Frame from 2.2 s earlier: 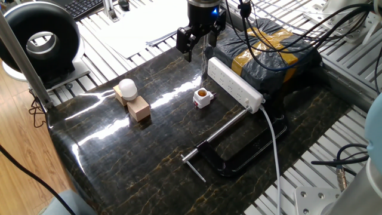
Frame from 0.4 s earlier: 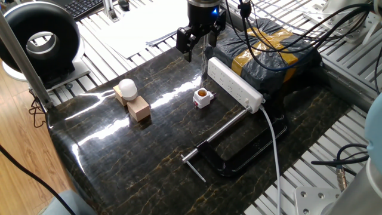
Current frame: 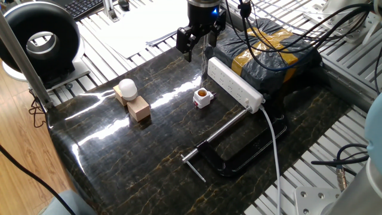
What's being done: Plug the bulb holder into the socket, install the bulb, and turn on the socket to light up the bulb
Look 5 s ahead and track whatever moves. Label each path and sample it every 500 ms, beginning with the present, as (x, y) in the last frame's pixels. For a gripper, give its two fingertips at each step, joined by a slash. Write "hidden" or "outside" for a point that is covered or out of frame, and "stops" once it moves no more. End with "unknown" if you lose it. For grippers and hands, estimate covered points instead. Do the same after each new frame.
gripper: (189, 60)/(211, 47) (189, 60)/(211, 47) (198, 57)/(198, 57) (190, 61)/(191, 61) (183, 70)/(183, 70) (180, 71)/(180, 70) (179, 70)/(179, 70) (178, 73)/(179, 73) (182, 72)/(182, 72) (183, 74)/(184, 73) (196, 77)/(196, 77)

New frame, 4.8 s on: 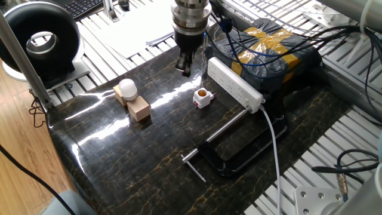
gripper: (188, 76)/(188, 76) (192, 78)/(193, 72) (190, 81)/(185, 68) (192, 88)/(183, 75) (196, 96)/(186, 84) (201, 98)/(190, 86) (206, 99)/(195, 88) (204, 99)/(193, 87) (206, 100)/(195, 88) stops

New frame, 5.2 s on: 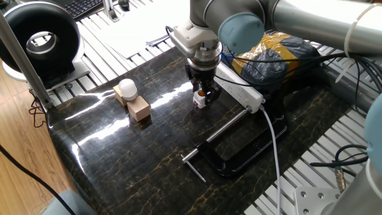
white bulb holder: (202, 98) (202, 98) (202, 98) (202, 98) (203, 99) (204, 98) (203, 93) (201, 85) (198, 79) (197, 77) (196, 77)
gripper: (207, 103)/(196, 92) (207, 104)/(196, 92) (207, 105)/(196, 94) (206, 106)/(196, 96) (204, 105)/(198, 99) (203, 101)/(203, 101) (203, 96)/(203, 96) (198, 88)/(198, 88) (196, 83)/(196, 83) (195, 80)/(195, 80) (195, 80)/(195, 80)

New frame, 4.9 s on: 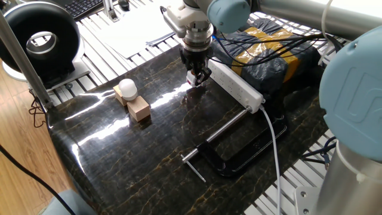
white bulb holder: (195, 77) (198, 77) (199, 78) (201, 79) (202, 79) (201, 79) (202, 79) (202, 79) (202, 79) stops
gripper: (194, 80)/(193, 80) (197, 80)/(197, 80) (198, 82)/(198, 81) (199, 82)/(199, 82) (201, 82)/(201, 82) (199, 83)/(199, 82) (200, 83)/(200, 83) (200, 83)/(200, 82) (200, 82)/(200, 82) (201, 81)/(201, 81) (203, 80)/(203, 80)

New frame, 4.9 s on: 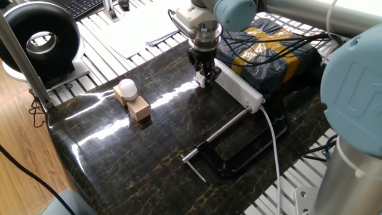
gripper: (203, 81)/(202, 81) (205, 79)/(205, 78) (209, 77)/(208, 77) (209, 77)/(209, 76) (210, 77)/(210, 77) (211, 78)/(211, 78) (210, 79)/(206, 75) (215, 81)/(202, 69) (217, 80)/(200, 67) (213, 80)/(198, 68) (202, 77)/(202, 77)

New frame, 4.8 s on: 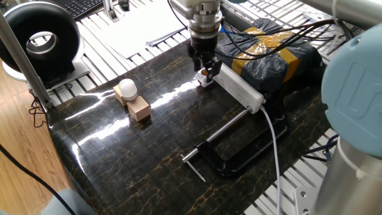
gripper: (204, 79)/(201, 76) (201, 78)/(201, 78) (193, 76)/(192, 76) (176, 77)/(176, 77) (166, 75)/(166, 75) (148, 69)/(148, 68) (143, 63)/(143, 63) (137, 68)/(135, 60) (127, 74)/(124, 62) (122, 79)/(117, 67) (122, 80)/(115, 68)

